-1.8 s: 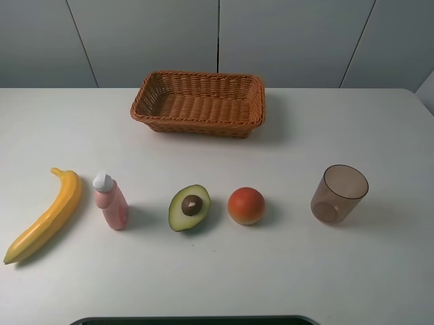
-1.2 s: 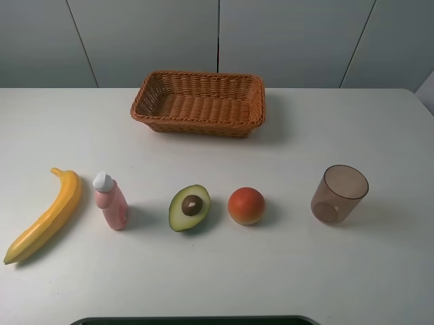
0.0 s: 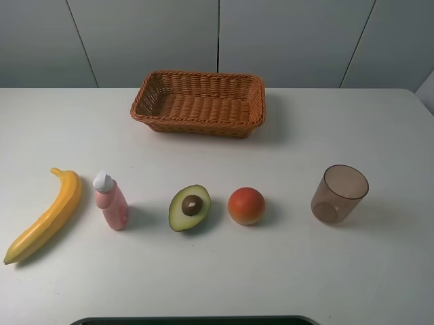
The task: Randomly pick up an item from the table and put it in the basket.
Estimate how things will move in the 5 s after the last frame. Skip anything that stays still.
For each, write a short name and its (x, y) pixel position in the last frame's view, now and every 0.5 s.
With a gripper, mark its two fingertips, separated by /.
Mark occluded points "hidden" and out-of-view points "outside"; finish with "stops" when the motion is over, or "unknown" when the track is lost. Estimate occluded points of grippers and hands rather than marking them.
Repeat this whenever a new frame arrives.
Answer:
black robot gripper: outside outside outside (332, 53)/(403, 58) (227, 131)/(290, 133) (176, 176)/(239, 183) (152, 192)/(214, 202) (151, 200)/(210, 212) (156, 210)/(214, 222) (158, 212)/(211, 224) (170, 213)/(198, 220)

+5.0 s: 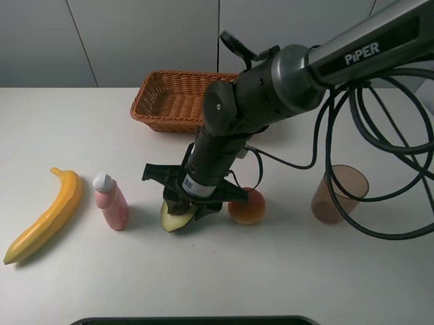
halved avocado with brown pit: (180, 209) (182, 177) (194, 103) (215, 44) (213, 102) (214, 103) (218, 103) (222, 104) stops
black robot gripper: (172, 213)/(197, 219) (174, 182)/(200, 188) (185, 108)/(214, 113) (208, 48)/(233, 49) (208, 103)/(227, 104) (208, 104)/(230, 104) outside outside outside outside outside

